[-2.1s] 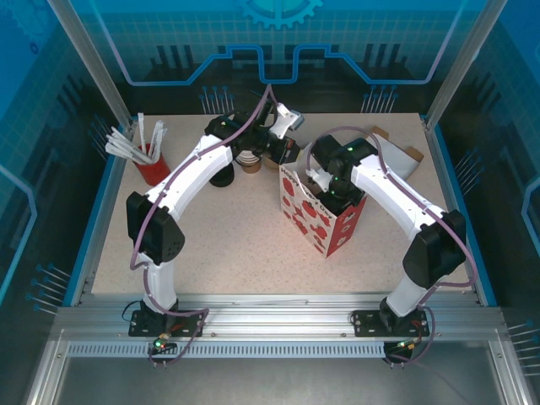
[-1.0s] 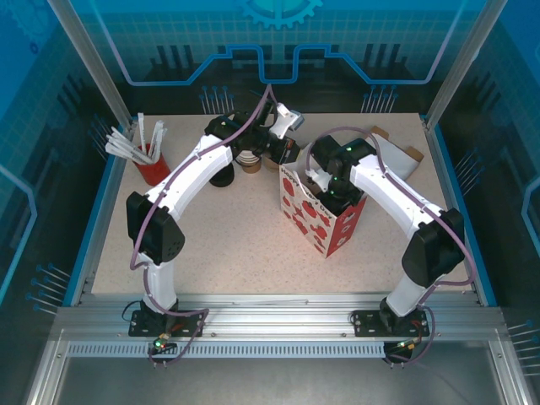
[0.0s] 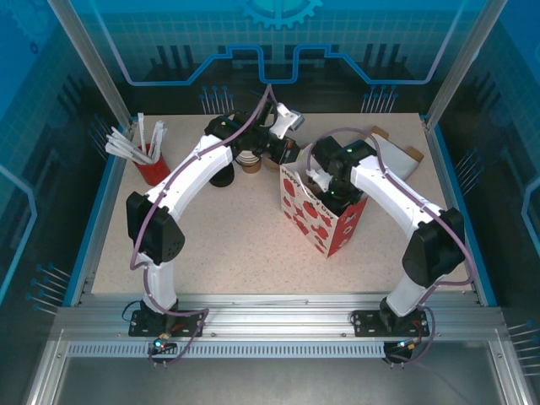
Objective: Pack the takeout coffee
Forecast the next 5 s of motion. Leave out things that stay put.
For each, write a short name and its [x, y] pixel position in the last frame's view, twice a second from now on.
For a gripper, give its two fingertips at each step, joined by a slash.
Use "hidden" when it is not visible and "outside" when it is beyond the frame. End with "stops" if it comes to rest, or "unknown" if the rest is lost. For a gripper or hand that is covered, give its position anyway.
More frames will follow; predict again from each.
robot's right gripper: [325, 217]/[340, 207] [325, 214]/[340, 204] [324, 211]/[340, 201] [324, 210]/[340, 200] [325, 210]/[340, 200] [325, 210]/[341, 201] [325, 210]/[341, 201] [325, 210]/[341, 201] [327, 206]/[343, 196] [329, 209]/[345, 199] [332, 212]/[349, 202]

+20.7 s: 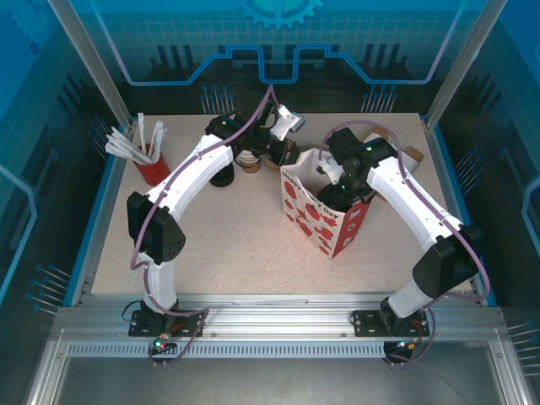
robot's left gripper: [299, 158]/[300, 158] [299, 158]/[300, 158] [299, 158]/[300, 158] [299, 158]/[300, 158] [297, 157]/[302, 160] [293, 151]/[307, 158] [283, 129]/[303, 141] [201, 141]/[224, 138] [146, 143]/[169, 133] [151, 133]/[164, 130] [156, 131]/[157, 131]
robot's right gripper: [326, 210]/[349, 196] [325, 203]/[348, 190] [324, 197]/[349, 183] [328, 183]/[354, 168] [328, 181]/[355, 167] [328, 181]/[355, 167] [328, 169]/[356, 155] [298, 150]/[325, 133] [284, 132]/[311, 116] [288, 129]/[314, 115] [286, 132]/[311, 118]

